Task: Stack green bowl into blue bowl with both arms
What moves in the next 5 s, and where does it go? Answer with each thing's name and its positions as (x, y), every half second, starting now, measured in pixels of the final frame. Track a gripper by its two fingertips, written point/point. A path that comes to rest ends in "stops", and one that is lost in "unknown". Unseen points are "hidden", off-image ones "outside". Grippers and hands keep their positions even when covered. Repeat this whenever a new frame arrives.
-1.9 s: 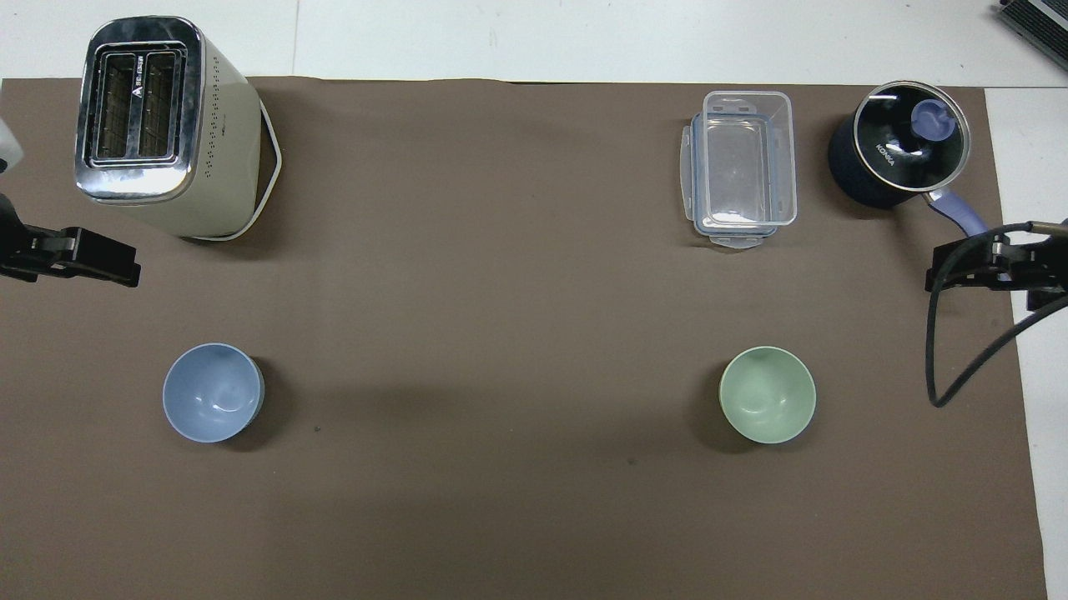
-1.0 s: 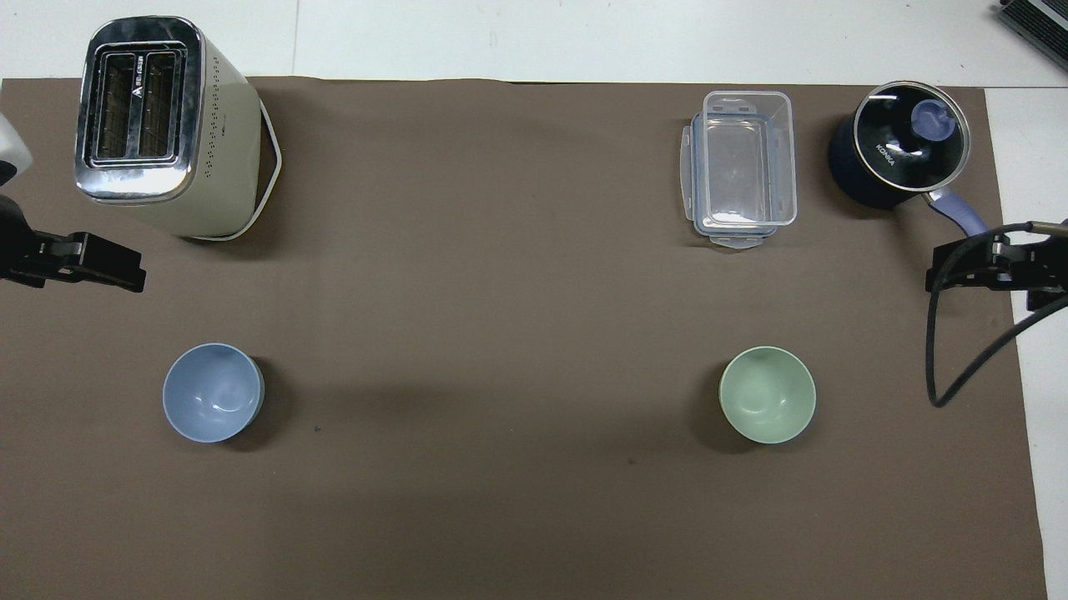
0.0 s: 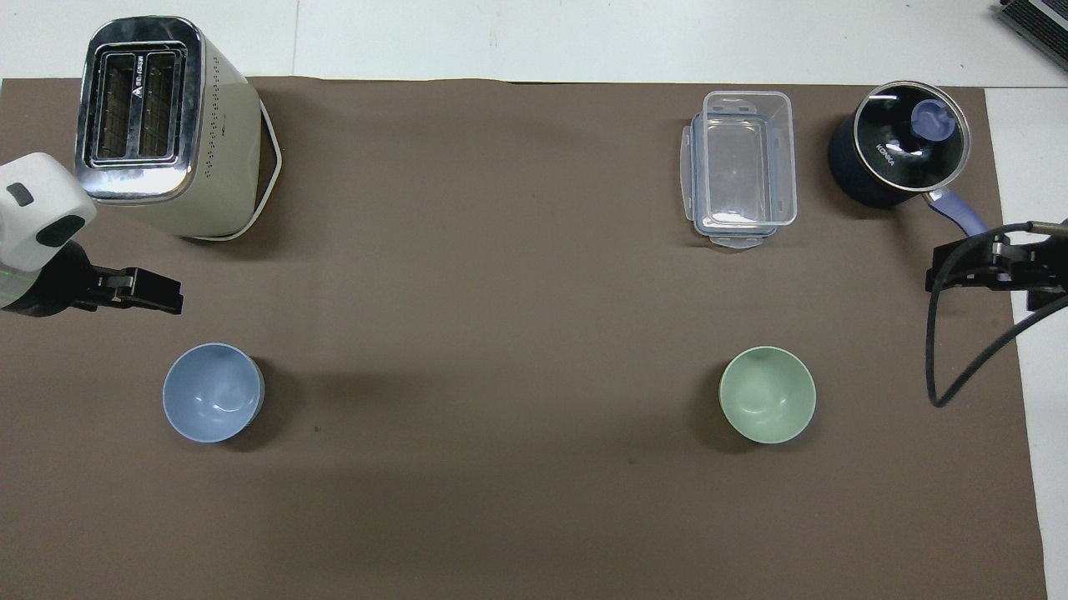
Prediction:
blue bowl: (214, 393) (214, 393) (214, 393) (214, 393) (211, 387) (190, 366) (177, 344) (203, 335) (312, 345) (414, 394) (477, 426)
robot's left gripper: (175, 314)/(102, 311) (185, 339)/(120, 338) (211, 376)/(153, 378) (210, 396)/(174, 396) (186, 388)/(182, 388) (158, 367)/(154, 367) (151, 341)/(146, 341) (214, 337)/(209, 337) (302, 357)/(297, 357) (389, 397)/(385, 398) (445, 427)/(440, 427)

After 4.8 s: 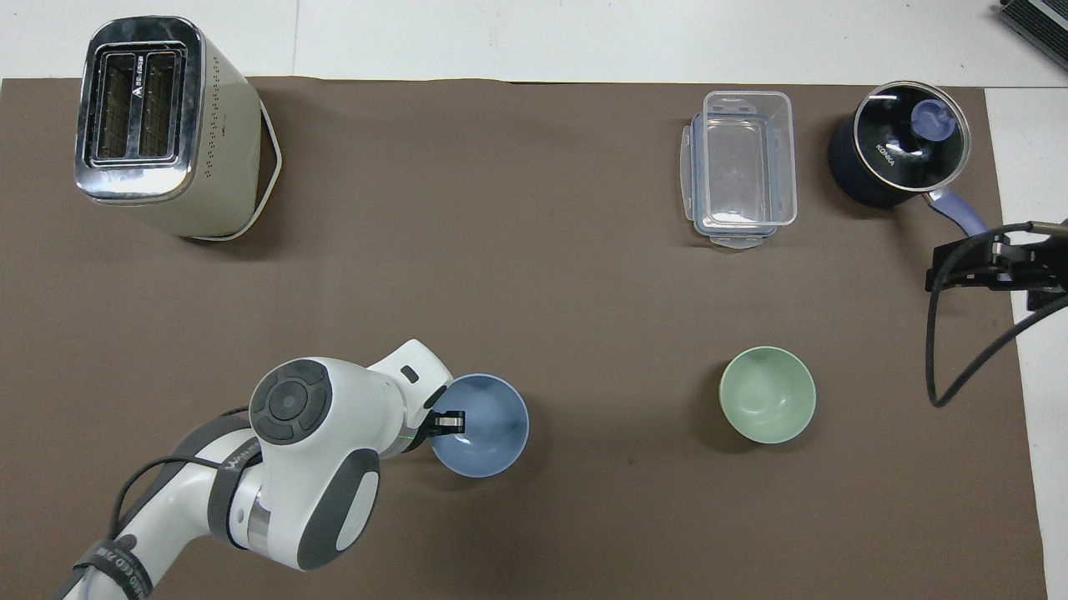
robot's left gripper: (438, 421)/(434, 421) (457, 425)/(425, 426) (416, 369)/(354, 377) (308, 306)/(236, 313) (238, 277)/(155, 282) (214, 267)/(130, 270) (172, 269)/(89, 269) (164, 282)/(80, 282) (153, 279)/(64, 278) (157, 283)/(65, 284) (143, 282)/(50, 285)
robot's right gripper: (1031, 298)/(933, 281) (1031, 298)/(933, 281) (1031, 298)/(933, 281) (1031, 298)/(933, 281) (1035, 301)/(937, 284) (1035, 315)/(937, 298) (973, 326)/(886, 315) (866, 349)/(798, 346) (839, 367)/(778, 370) (843, 380)/(785, 385) (821, 383)/(790, 387)

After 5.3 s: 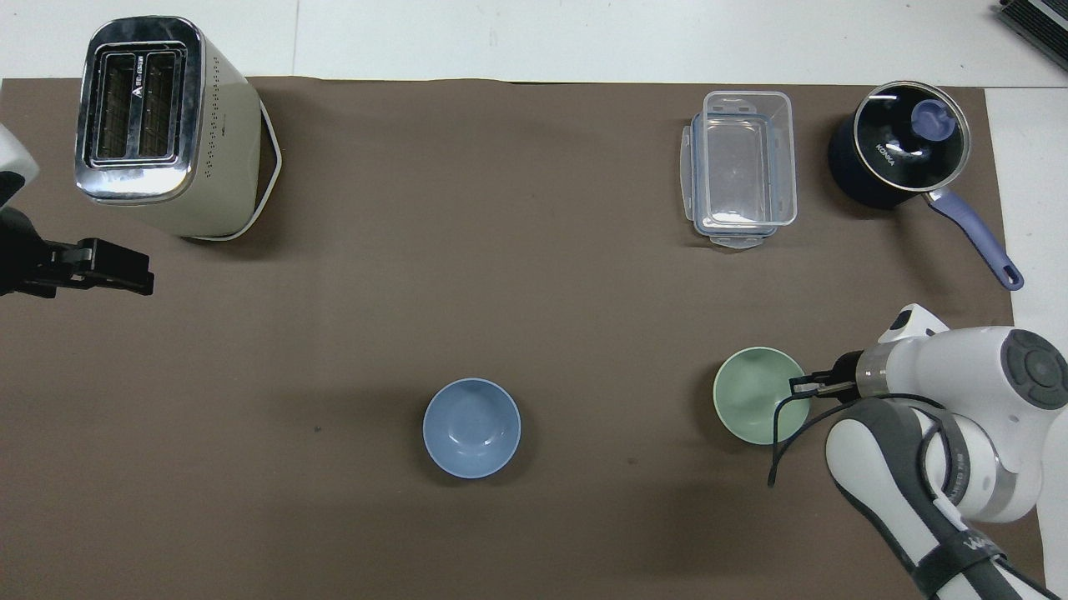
green bowl: (761, 395) (727, 391) (606, 398) (549, 410) (514, 418) (478, 430) stops
robot's right gripper: (802, 384)/(794, 385) (778, 377)/(776, 378) (652, 397)/(650, 397) (599, 407)/(596, 407) (552, 416)/(549, 416) (528, 426)/(525, 427) (519, 425)/(517, 425) (526, 421)/(507, 423) (552, 395)/(489, 400) (693, 340)/(623, 333) (876, 308)/(796, 286)

